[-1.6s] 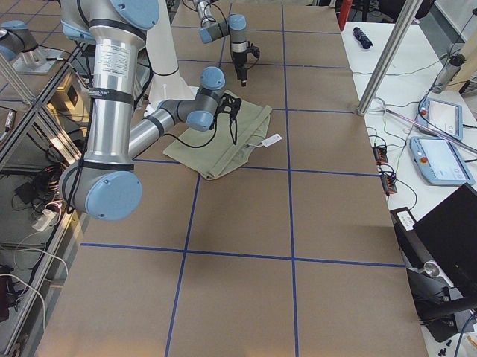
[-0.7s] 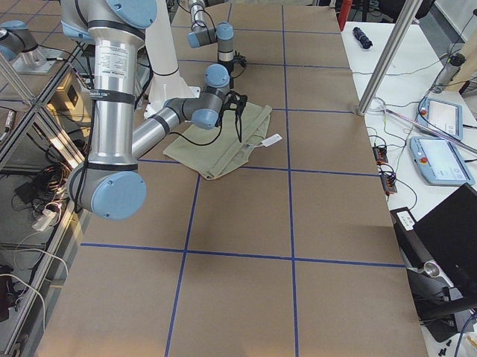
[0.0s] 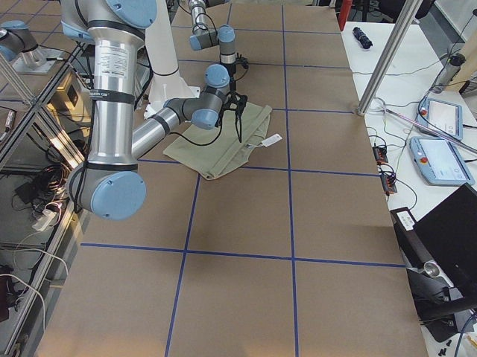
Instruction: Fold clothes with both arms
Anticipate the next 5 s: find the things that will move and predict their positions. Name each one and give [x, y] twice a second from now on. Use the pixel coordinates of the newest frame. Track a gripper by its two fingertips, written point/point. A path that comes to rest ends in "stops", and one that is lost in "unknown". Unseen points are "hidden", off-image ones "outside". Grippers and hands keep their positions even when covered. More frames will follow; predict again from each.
olive green shirt: [221, 135] [221, 135] [221, 135] [221, 135] [221, 135] [226, 132] [232, 128] [242, 123] [257, 116] [268, 112] [275, 112]
robot's left gripper: [229, 92]/[232, 97] [231, 91]/[234, 96] [230, 90]/[233, 96] [228, 91]/[231, 97] [228, 93]/[229, 95] [228, 93]/[228, 93] [245, 89]/[245, 89] [272, 84]/[273, 84] [296, 82]/[296, 82] [315, 88]/[315, 88] [322, 92]/[323, 93]

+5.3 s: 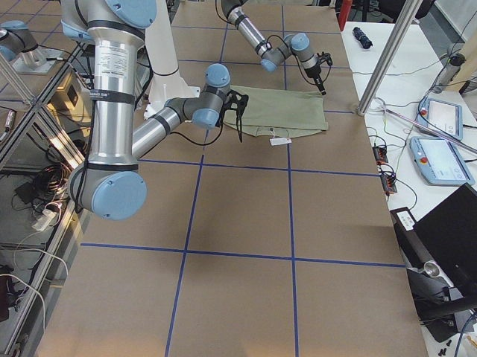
robot's left gripper: [322, 91]/[324, 94] [318, 84]/[320, 92] [304, 72]/[304, 80] [289, 56]/[288, 64] [283, 54]/[281, 62] stops
robot's right gripper: [228, 106]/[221, 124] [230, 110]/[224, 128] [234, 110]/[231, 126] [236, 102]/[236, 115] [235, 108]/[238, 119] [229, 112]/[233, 122] [229, 114]/[232, 124] [229, 118]/[233, 129] [230, 124]/[233, 134] [227, 130]/[230, 141] [233, 118]/[237, 128]

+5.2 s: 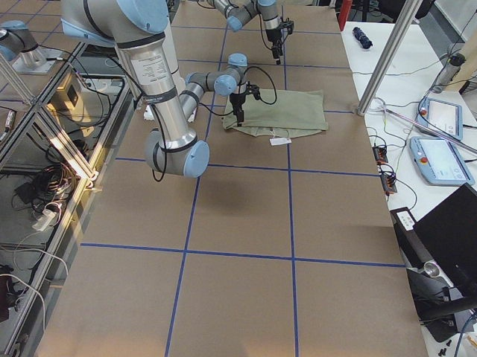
robot's right gripper: [235, 116]/[239, 126] [238, 119]/[242, 129] [238, 121]/[242, 131] [241, 125]/[244, 136] [240, 126]/[243, 137] [244, 120]/[248, 130] [245, 122]/[248, 132] [244, 124]/[248, 134] [245, 125]/[249, 135] [244, 129]/[248, 139] [245, 131]/[249, 141]

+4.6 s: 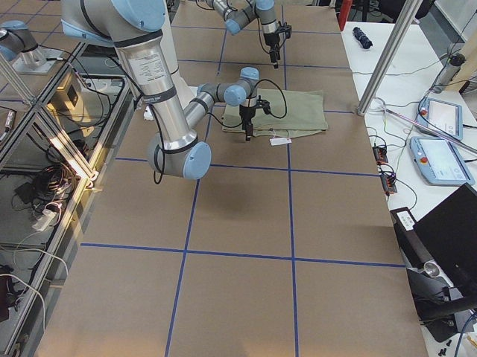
robot's right gripper: [244, 130]/[248, 140] [246, 130]/[249, 140] [250, 120]/[254, 131] [260, 117]/[264, 127] [274, 121]/[279, 131] [280, 125]/[285, 135] [284, 133]/[290, 143] [288, 132]/[294, 143] [296, 120]/[302, 131] [301, 123]/[308, 133] [303, 127]/[309, 137]

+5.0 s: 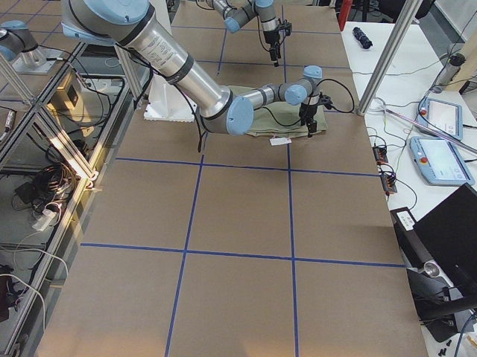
robot's left gripper: [279, 59]/[277, 67] [279, 59]/[277, 67] [279, 59]/[277, 67] [266, 62]/[267, 68] [240, 76]/[243, 82] [230, 85]/[234, 90] [229, 86]/[234, 92] [229, 89]/[232, 93] [231, 89]/[233, 92] [232, 90]/[233, 91] [230, 88]/[230, 89]
robot's right gripper: [303, 127]/[310, 137] [308, 134]/[315, 144] [310, 132]/[318, 142] [292, 117]/[298, 129] [265, 108]/[267, 123] [256, 103]/[257, 117] [255, 103]/[256, 117] [255, 103]/[255, 117] [255, 103]/[255, 118] [254, 104]/[254, 118] [247, 104]/[246, 117]

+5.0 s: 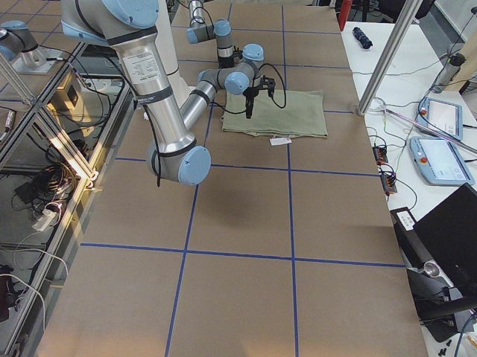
olive green shirt: [274, 113] [274, 113] [273, 112] [273, 112] [273, 112] [273, 112] [273, 112] [272, 111] [269, 110] [262, 107] [254, 104]
robot's left gripper: [230, 88]/[230, 89] [228, 86]/[229, 87] [228, 86]/[228, 87] [228, 87]/[228, 87] [228, 87]/[228, 87] [228, 87]/[228, 87] [228, 87]/[228, 87] [228, 87]/[228, 87] [218, 80]/[218, 80] [204, 67]/[204, 67] [217, 63]/[217, 63]
robot's right gripper: [247, 104]/[246, 117] [230, 106]/[226, 120] [222, 113]/[216, 125] [223, 116]/[217, 128] [223, 119]/[217, 130] [223, 121]/[219, 128] [224, 121]/[222, 124] [224, 120]/[224, 121] [216, 108]/[216, 109] [203, 98]/[203, 99] [219, 94]/[219, 95]

